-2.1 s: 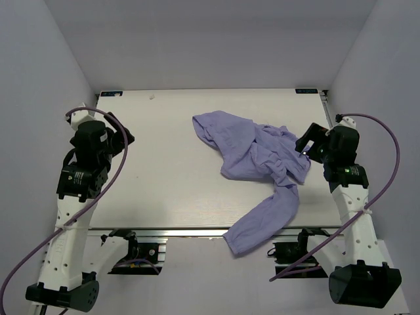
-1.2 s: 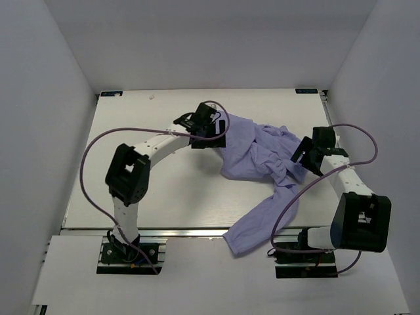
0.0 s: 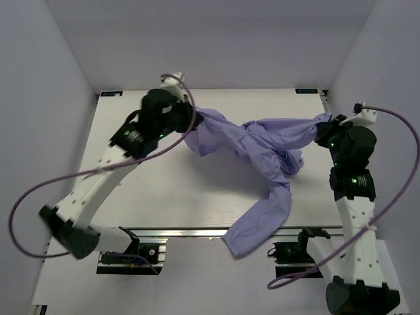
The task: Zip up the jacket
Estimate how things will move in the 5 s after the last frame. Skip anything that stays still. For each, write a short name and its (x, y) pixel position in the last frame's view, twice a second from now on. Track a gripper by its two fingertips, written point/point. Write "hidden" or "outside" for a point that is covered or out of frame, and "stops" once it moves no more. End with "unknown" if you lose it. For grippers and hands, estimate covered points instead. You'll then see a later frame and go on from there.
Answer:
lavender jacket: (256, 165) (234, 172) (221, 186) (215, 188) (215, 188) (212, 178) (221, 160) (227, 147) (226, 150) (224, 152) (223, 153)
robot's left gripper: (202, 117)/(202, 117) (142, 106)/(142, 106) (151, 119)/(151, 119) (155, 132)/(155, 132) (147, 138)/(147, 138) (145, 137)/(145, 137) (144, 121)/(144, 121) (147, 122)/(147, 122) (140, 121)/(140, 121) (126, 131)/(144, 119) (173, 166)/(194, 163)
robot's right gripper: (320, 123)/(320, 123) (362, 86)/(362, 86) (320, 107)/(320, 107) (254, 138)/(273, 137) (228, 243)/(242, 231) (231, 198)/(231, 198) (278, 91)/(278, 91) (275, 95)/(289, 97) (264, 141)/(283, 141) (253, 185)/(271, 183) (263, 179)/(283, 181)

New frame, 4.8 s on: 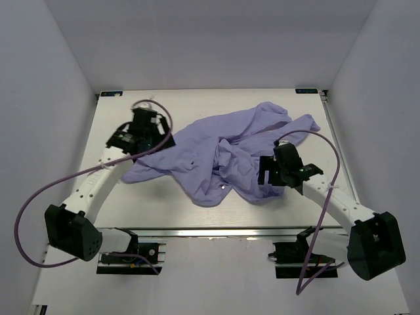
lavender jacket: (224, 154) (221, 153) (220, 153) (229, 156) (225, 170) (234, 167) (233, 156) (230, 150) (226, 152) (197, 164) (198, 164)
robot's left gripper: (152, 150)/(173, 143) (196, 190)/(216, 193) (198, 184)/(198, 184) (177, 144)/(177, 144) (112, 102)/(112, 102) (144, 97)/(144, 97) (160, 116)/(178, 109) (181, 178)/(200, 173) (145, 165)/(161, 154) (140, 122)/(155, 112) (137, 122)/(156, 112)
robot's right gripper: (259, 179)/(279, 180) (266, 182)/(285, 186) (268, 185)/(268, 185) (297, 138)/(297, 138) (365, 113)/(365, 113) (320, 109)/(320, 109) (288, 115)/(306, 122) (262, 146)/(278, 151) (235, 195)/(253, 195) (200, 184)/(214, 179) (230, 157)/(248, 152)

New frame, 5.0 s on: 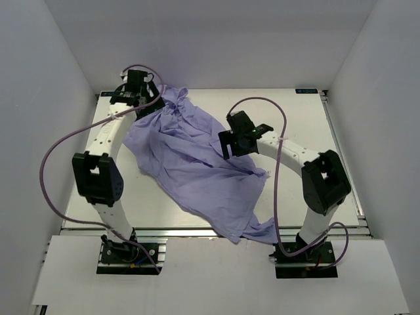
lavender jacket: (198, 164) (198, 163) (198, 163) (203, 163) (203, 161) (197, 156) (192, 154) (202, 160) stops
robot's left gripper: (141, 117)/(160, 108) (156, 163)/(175, 155) (155, 169)/(173, 161) (147, 169)/(164, 160) (150, 159)/(167, 151) (146, 130)/(162, 122) (147, 127)/(163, 120) (185, 117)/(201, 112) (182, 109)/(198, 103) (173, 145)/(190, 138) (177, 161)/(194, 154)
robot's right gripper: (227, 156)/(245, 151) (241, 162)/(257, 158) (253, 170)/(257, 168) (288, 168)/(288, 168) (267, 159)/(282, 163) (232, 147)/(243, 145) (237, 183)/(242, 182) (224, 187)/(233, 185) (234, 134)/(245, 135) (237, 138)/(247, 138) (250, 140)/(250, 140)

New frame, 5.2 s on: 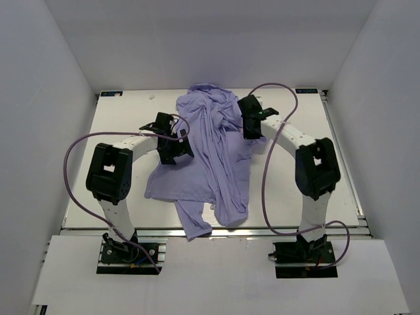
lavender jacket: (205, 161) (220, 168) (220, 168) (221, 168) (223, 157) (222, 154) (222, 154) (225, 155) (228, 156) (231, 157) (232, 157)
robot's left gripper: (176, 163)/(193, 156) (173, 161)/(190, 154) (162, 165)/(181, 156) (173, 175)/(190, 166) (183, 153)/(199, 145) (168, 149)/(186, 141) (141, 184)/(158, 172) (143, 181)/(157, 171) (152, 168)/(152, 168) (225, 149)/(225, 149) (243, 191)/(262, 200)
robot's right gripper: (252, 138)/(252, 138) (275, 201)/(283, 201) (257, 180)/(277, 181) (257, 175)/(276, 178) (259, 144)/(276, 148) (251, 140)/(269, 140) (250, 164)/(268, 164) (272, 187)/(286, 189) (275, 188)/(295, 193) (289, 171)/(309, 180) (294, 169)/(315, 179)

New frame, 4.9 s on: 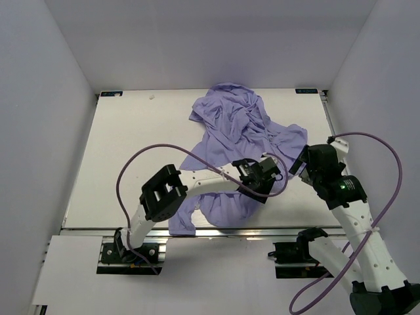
lavender jacket: (232, 157) (232, 157) (230, 154) (228, 150) (228, 151) (228, 152) (228, 152) (229, 152) (226, 152) (221, 154) (219, 155)
robot's left gripper: (249, 193)/(263, 199) (217, 171)/(238, 174) (209, 162)/(227, 158) (195, 145)/(212, 140) (186, 155)/(204, 152) (179, 161)/(197, 158) (178, 162)/(197, 158) (177, 161)/(196, 157) (174, 165)/(193, 160) (177, 175)/(196, 170) (189, 186)/(208, 184)
robot's right gripper: (296, 167)/(317, 178) (277, 165)/(297, 171) (257, 179)/(275, 184) (256, 189)/(273, 194) (265, 143)/(283, 150) (270, 140)/(283, 146) (275, 150)/(281, 153) (283, 144)/(283, 144) (278, 145)/(278, 145) (252, 216)/(252, 216) (246, 214)/(260, 210)

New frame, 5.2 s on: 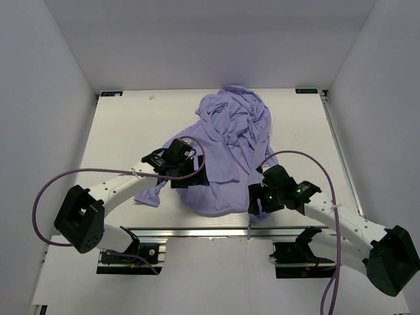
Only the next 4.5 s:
robot's left gripper: (189, 186)/(208, 184) (188, 188)/(208, 185) (188, 186)/(208, 184) (187, 184)/(207, 181) (218, 171)/(239, 172) (224, 175)/(240, 175) (223, 178)/(236, 177) (223, 178)/(236, 178) (228, 178)/(229, 178) (219, 175)/(222, 175)
robot's right gripper: (249, 211)/(263, 208) (251, 219)/(263, 215) (251, 218)/(259, 216) (251, 216)/(251, 216) (265, 189)/(265, 189) (275, 195)/(275, 195) (275, 196)/(275, 196) stops

